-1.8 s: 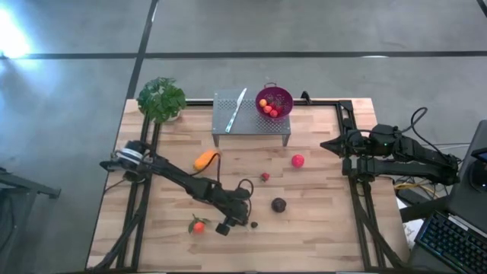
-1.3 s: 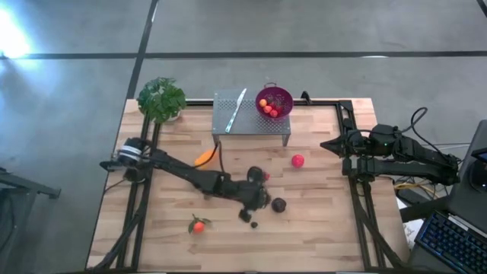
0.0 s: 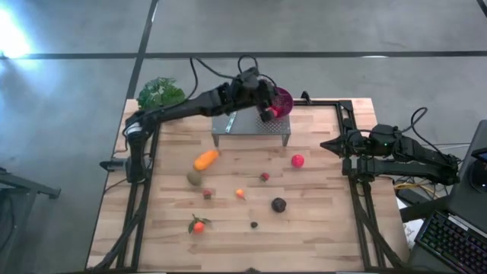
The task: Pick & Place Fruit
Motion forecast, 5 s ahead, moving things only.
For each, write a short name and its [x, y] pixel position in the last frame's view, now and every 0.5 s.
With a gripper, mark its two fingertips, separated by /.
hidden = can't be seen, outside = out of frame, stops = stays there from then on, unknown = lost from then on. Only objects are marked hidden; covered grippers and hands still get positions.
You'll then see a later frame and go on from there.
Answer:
robot's left gripper: [274, 87]/[277, 94] [271, 94]/[273, 100] [268, 95]/[271, 102] [268, 96]/[270, 102] [266, 92]/[268, 100] [244, 113]/[245, 121] [225, 152]/[224, 161] [210, 178]/[208, 185] [204, 182]/[203, 189] [208, 187]/[206, 198] [209, 191]/[205, 201]

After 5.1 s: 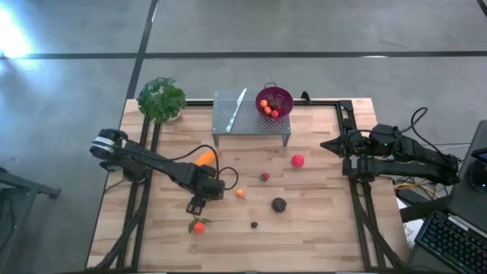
robot's left gripper: [209, 191]/[205, 201] [209, 192]/[205, 202] [209, 193]/[207, 200] [214, 194]/[211, 200] [227, 191]/[225, 199] [234, 189]/[232, 197] [249, 181]/[247, 189] [265, 159]/[266, 168] [269, 147]/[271, 155] [269, 144]/[271, 152] [272, 138]/[274, 146]
robot's right gripper: [319, 146]/[319, 146] [319, 146]/[319, 146] [319, 146]/[319, 146] [319, 146]/[319, 146] [319, 146]/[319, 146] [319, 146]/[319, 146] [319, 146]/[319, 146] [319, 146]/[319, 146] [312, 136]/[312, 136] [292, 142]/[292, 141] [282, 145]/[282, 137]

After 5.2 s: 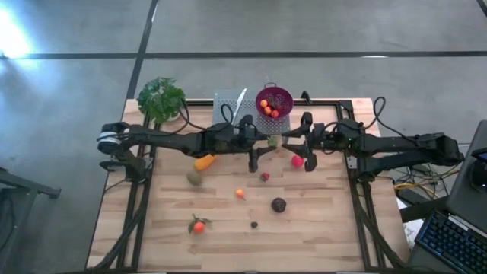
strawberry with green leaves: [272, 142] [281, 140] [281, 138] [281, 137] [281, 137] [281, 137] [286, 123] [286, 105] [281, 97] stops
robot's left gripper: [275, 137]/[276, 146] [282, 136]/[283, 145] [284, 132]/[285, 142] [283, 130]/[284, 139] [283, 130]/[284, 140] [282, 127]/[284, 141] [264, 112]/[269, 127] [251, 108]/[257, 123] [246, 108]/[252, 122] stops
robot's right gripper: [282, 144]/[281, 135] [281, 142]/[281, 134] [281, 140]/[281, 135] [279, 137]/[279, 135] [279, 135]/[279, 135] [279, 135]/[279, 135] [282, 125]/[282, 125] [284, 105]/[284, 105] [275, 95]/[275, 95] stops

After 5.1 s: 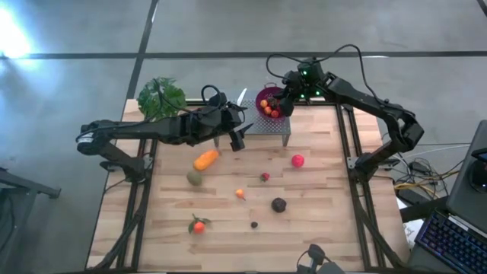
robot's left gripper: [246, 108]/[252, 122] [246, 108]/[252, 122] [246, 109]/[252, 123] [242, 114]/[247, 129] [237, 126]/[240, 140] [235, 136]/[236, 150] [234, 135]/[236, 149] [225, 134]/[227, 149] [216, 128]/[218, 143] [208, 124]/[211, 139] [208, 124]/[210, 139]
robot's right gripper: [273, 97]/[273, 97] [273, 98]/[274, 97] [274, 95]/[276, 90] [291, 98]/[292, 93] [305, 118]/[306, 114] [292, 153]/[292, 149] [277, 191]/[276, 185] [263, 211]/[261, 202] [253, 218]/[251, 208] [251, 224]/[248, 214] [254, 229]/[252, 220]

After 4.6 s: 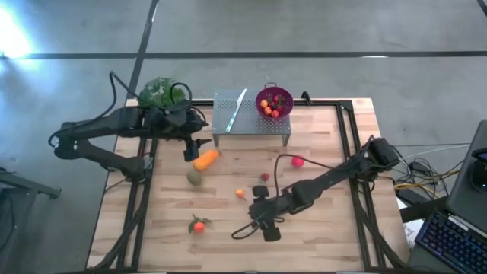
small blackberry: [254, 225] [254, 225] hidden hidden hidden [259, 193] [270, 147] [275, 117] [277, 106] stops
robot's left gripper: [208, 124]/[210, 139] [208, 124]/[211, 139] [208, 124]/[211, 139] [208, 124]/[211, 139] [208, 124]/[211, 139] [210, 128]/[213, 142] [218, 130]/[222, 144] [226, 126]/[230, 140] stops
robot's right gripper: [251, 224]/[249, 214] [255, 229]/[253, 220] [254, 230]/[252, 222] [254, 229]/[253, 225] [254, 226]/[253, 221] [260, 197]/[258, 192] [270, 147]/[270, 142] [275, 113]/[275, 109] [277, 106]/[278, 102] [279, 105]/[280, 101] [281, 105]/[282, 100]

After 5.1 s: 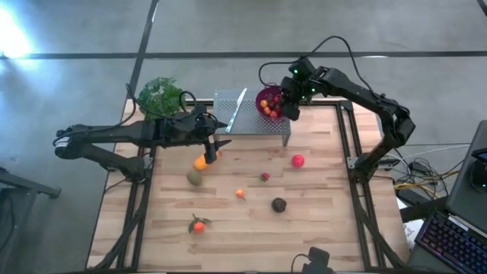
robot's left gripper: [227, 125]/[231, 140] [227, 126]/[230, 140] [227, 126]/[230, 141] [226, 127]/[230, 141] [235, 144]/[235, 158] [240, 161]/[239, 174] [242, 174]/[239, 187] [243, 179]/[238, 191] [243, 187]/[237, 198] stops
robot's right gripper: [280, 105]/[282, 100] [282, 101]/[284, 94] [293, 103]/[295, 95] [285, 142]/[285, 135] [292, 154]/[294, 146] [300, 147]/[303, 140] [303, 143]/[305, 136] stops

